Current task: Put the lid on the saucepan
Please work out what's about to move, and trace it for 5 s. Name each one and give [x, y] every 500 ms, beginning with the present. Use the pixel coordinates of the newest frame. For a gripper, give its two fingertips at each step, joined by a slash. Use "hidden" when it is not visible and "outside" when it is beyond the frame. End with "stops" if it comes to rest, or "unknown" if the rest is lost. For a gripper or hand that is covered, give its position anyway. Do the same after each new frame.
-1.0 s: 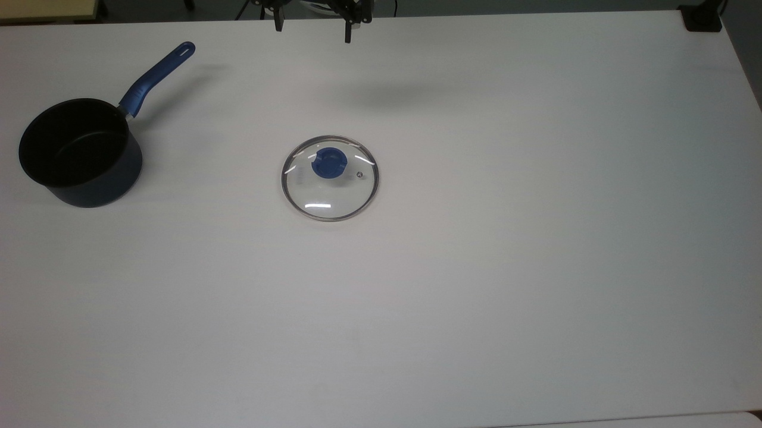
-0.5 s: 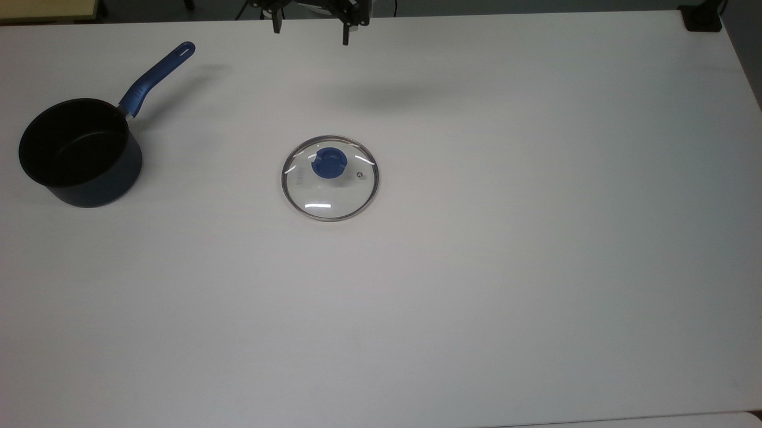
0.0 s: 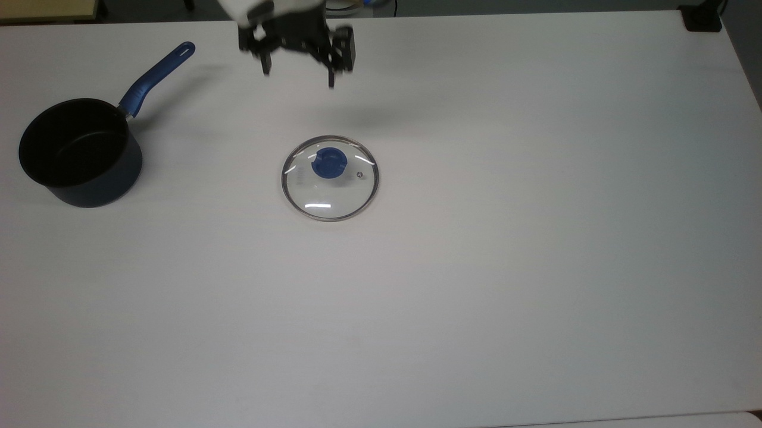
glass lid with blue knob: [330, 177] [330, 177] [330, 177] [330, 177] [330, 177] [329, 177] [258, 148] [135, 131] [73, 139] stops
gripper: [271, 72]/[329, 83] [290, 131]/[342, 143] [303, 147]/[351, 159] [307, 155]/[351, 166] [311, 162]/[350, 173] [316, 164]/[346, 173] [254, 131]/[288, 142] [112, 106]/[148, 117] [52, 119]/[85, 131] stops

